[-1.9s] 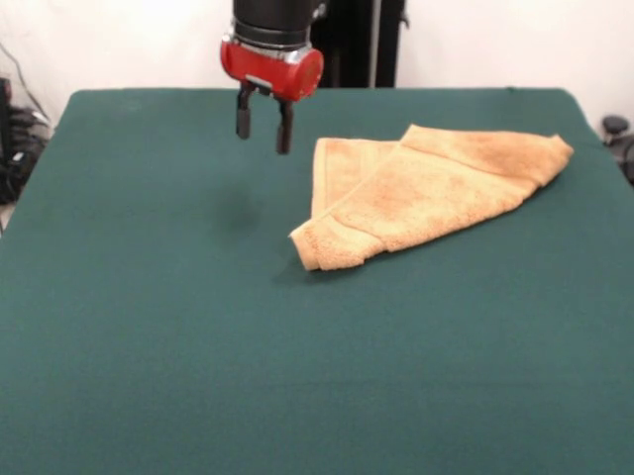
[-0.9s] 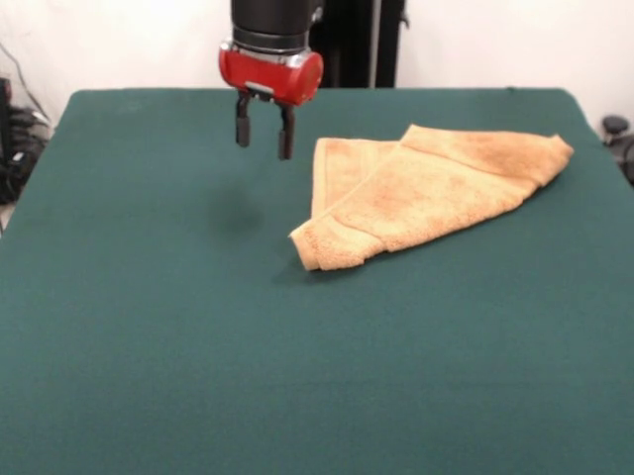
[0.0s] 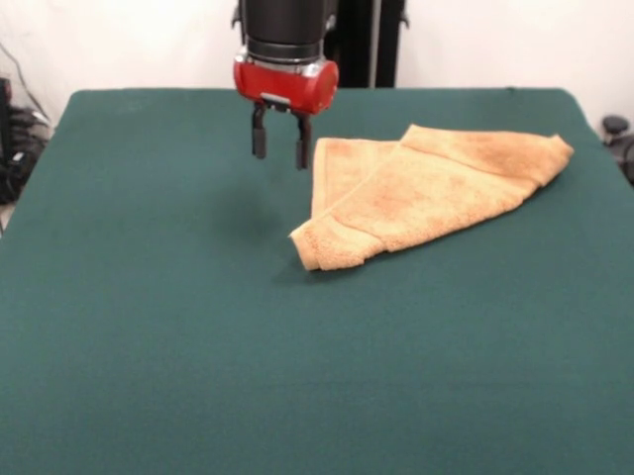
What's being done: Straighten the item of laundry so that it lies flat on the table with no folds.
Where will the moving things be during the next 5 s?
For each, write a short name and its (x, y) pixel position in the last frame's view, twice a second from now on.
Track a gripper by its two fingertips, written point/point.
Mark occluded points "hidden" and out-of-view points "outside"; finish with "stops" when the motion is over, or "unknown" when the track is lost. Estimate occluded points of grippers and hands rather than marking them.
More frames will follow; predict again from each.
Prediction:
gripper: (297, 167)/(266, 158) (301, 198)/(271, 190) (288, 240)/(260, 230) (301, 253)/(273, 243) (301, 251)/(273, 241) (288, 214)/(257, 203) (277, 178)/(244, 167) (289, 178)/(255, 168) (335, 179)/(299, 170) (349, 183)/(312, 174) (352, 203)/(317, 194)

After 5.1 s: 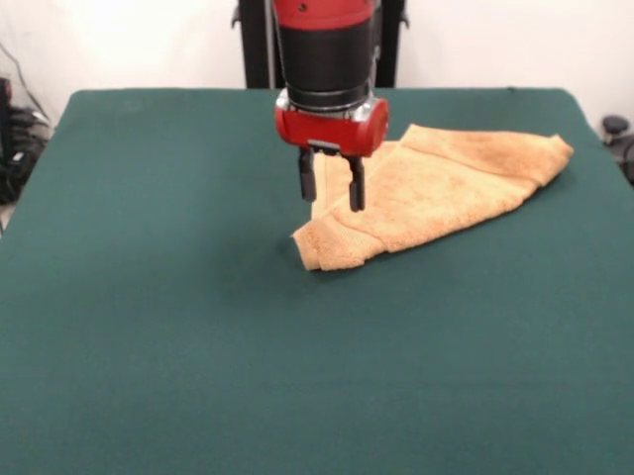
gripper: (352, 209)/(318, 201) (358, 219)/(325, 211) (364, 217)/(330, 210) (357, 218)/(324, 211) (353, 226)/(321, 218) (354, 226)/(322, 218) (345, 225)/(334, 223) (340, 224)/(340, 224) (341, 223)/(341, 223) (339, 211)/(339, 211) (334, 184)/(334, 184)

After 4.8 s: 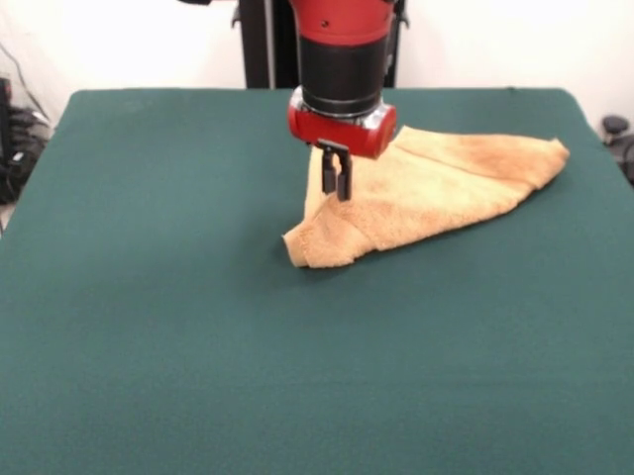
orange towel: (411, 189) (407, 185) (403, 181) (401, 178) (400, 165) (414, 152) (417, 123) (413, 143) (404, 198) stops
gripper: (337, 199)/(337, 199) (330, 174)/(330, 174) (332, 152)/(332, 152) (341, 134)/(341, 134) (357, 108)/(357, 108) (400, 85)/(400, 85) (420, 52)/(420, 52) outside outside outside (340, 133)/(340, 133)

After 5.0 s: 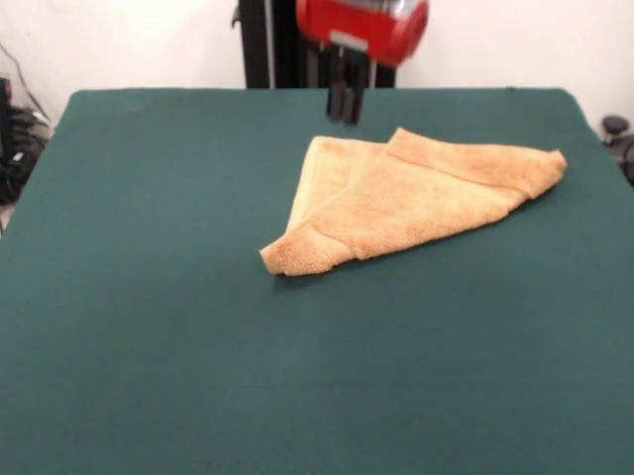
gripper: (345, 103)/(345, 103) (337, 169)/(337, 169) (354, 172)/(354, 172) (400, 156)/(400, 156) (408, 172)/(408, 172) (397, 168)/(397, 168) (316, 109)/(316, 109) (314, 98)/(314, 98) (343, 109)/(343, 109) (390, 127)/(390, 127) (396, 144)/(396, 144)

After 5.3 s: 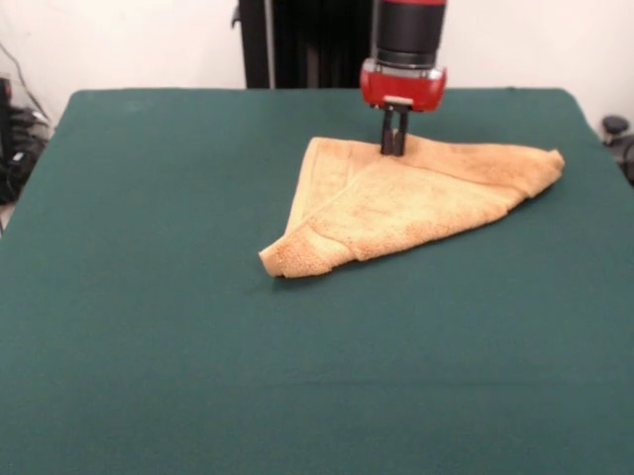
orange towel: (403, 199) (403, 199) (403, 199) (403, 199) (402, 199) (400, 199) (388, 196) (375, 192) (362, 187) (364, 187) (364, 179)
gripper: (391, 156)/(391, 156) (393, 157)/(379, 154) (395, 158)/(366, 152) (394, 158)/(365, 152) (383, 155)/(378, 154) (379, 155)/(379, 155) (371, 152)/(371, 152) (337, 127)/(337, 127) (334, 117)/(334, 117) (348, 120)/(348, 120) (346, 108)/(346, 108)

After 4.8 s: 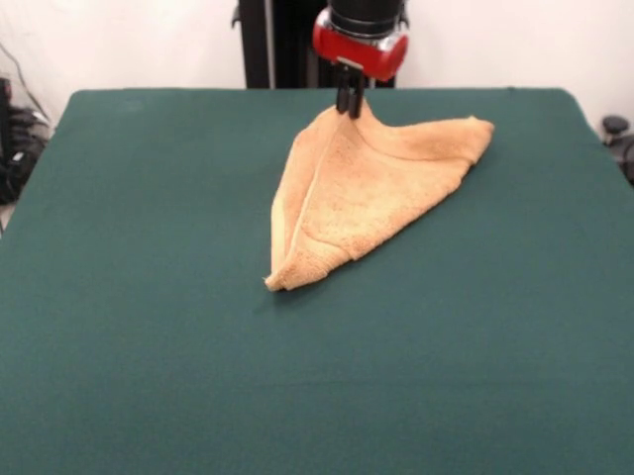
orange towel: (364, 184) (364, 171) (364, 167) (368, 162) (367, 154) (366, 150) (367, 147) (367, 146) (365, 151) (365, 157) (365, 167)
gripper: (347, 114)/(347, 114) (349, 98)/(349, 98) (354, 93)/(354, 93) (364, 88)/(364, 88) (365, 74)/(365, 74) (368, 68)/(368, 68) (372, 59)/(372, 59) (368, 57)/(368, 57) (369, 76)/(369, 76) (390, 89)/(390, 89) (446, 113)/(446, 113)

